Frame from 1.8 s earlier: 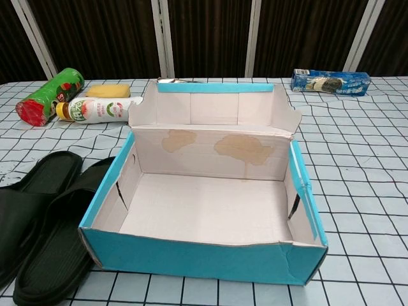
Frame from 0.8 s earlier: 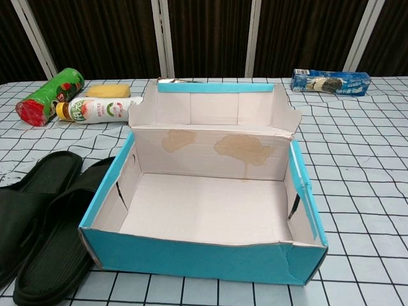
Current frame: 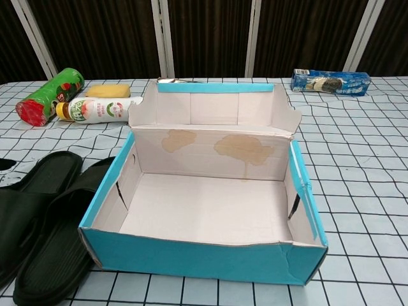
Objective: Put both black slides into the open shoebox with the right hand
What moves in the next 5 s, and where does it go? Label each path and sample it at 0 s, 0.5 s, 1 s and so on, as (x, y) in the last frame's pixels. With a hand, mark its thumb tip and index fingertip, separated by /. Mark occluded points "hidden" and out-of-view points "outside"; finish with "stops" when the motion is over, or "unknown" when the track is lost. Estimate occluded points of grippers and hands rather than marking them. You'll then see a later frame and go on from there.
black slide sandal: (20, 214) (20, 214) (20, 214) (20, 214) (20, 213) (18, 209) (7, 138) (23, 39) (143, 29) (208, 73) (202, 113)
silver five-fingered robot hand: (0, 201)/(16, 163) (0, 203)/(11, 163) (0, 205)/(11, 165) (0, 209)/(19, 170) (0, 212)/(9, 167) (0, 210)/(3, 171) outside outside (188, 35)/(279, 5) (184, 64)/(268, 37) (180, 105)/(255, 84)

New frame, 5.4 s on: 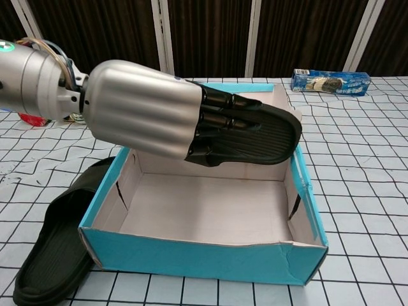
black slide sandal: (209, 124) (207, 135) (204, 136) (203, 153) (203, 161) (202, 166) stops
silver five-fingered robot hand: (188, 118)/(261, 104) (188, 128)/(256, 132) (188, 131)/(254, 129) (188, 145)/(254, 142) (186, 155)/(250, 156) (182, 161)/(244, 161) (174, 162)/(242, 151) (162, 160)/(240, 134) (143, 150)/(226, 112) (115, 143)/(201, 71) (45, 147)/(99, 60)

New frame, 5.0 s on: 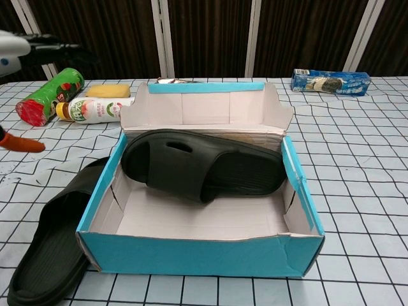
black slide sandal: (63, 231) (63, 231) (63, 231) (63, 231) (62, 232) (62, 232) (59, 232) (45, 207) (45, 121) (114, 28) (238, 65)
silver five-fingered robot hand: (45, 147)/(99, 60) (34, 176)/(83, 100) (36, 196)/(85, 133) (50, 212)/(106, 154) (70, 208)/(117, 149) (70, 209)/(116, 152) (67, 211)/(110, 159) (53, 189)/(94, 134) (31, 153)/(75, 86) outside (203, 49)/(354, 0)

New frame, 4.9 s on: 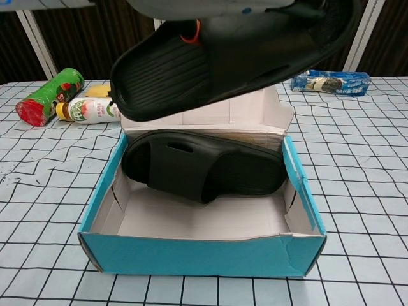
black slide sandal: (235, 54) (241, 110) (234, 157) (228, 190) (215, 206) (200, 213) stops
turquoise shoebox: (204, 187) (204, 187) (204, 187) (205, 188) (202, 189) (195, 191) stops
silver five-fingered robot hand: (196, 35)/(344, 0) (225, 89)/(371, 26) (234, 136)/(363, 84) (231, 173)/(345, 131) (219, 193)/(324, 158) (203, 205)/(301, 178) (198, 209)/(292, 182) (186, 198)/(278, 164) (151, 157)/(238, 93) (39, 82)/(83, 0) outside

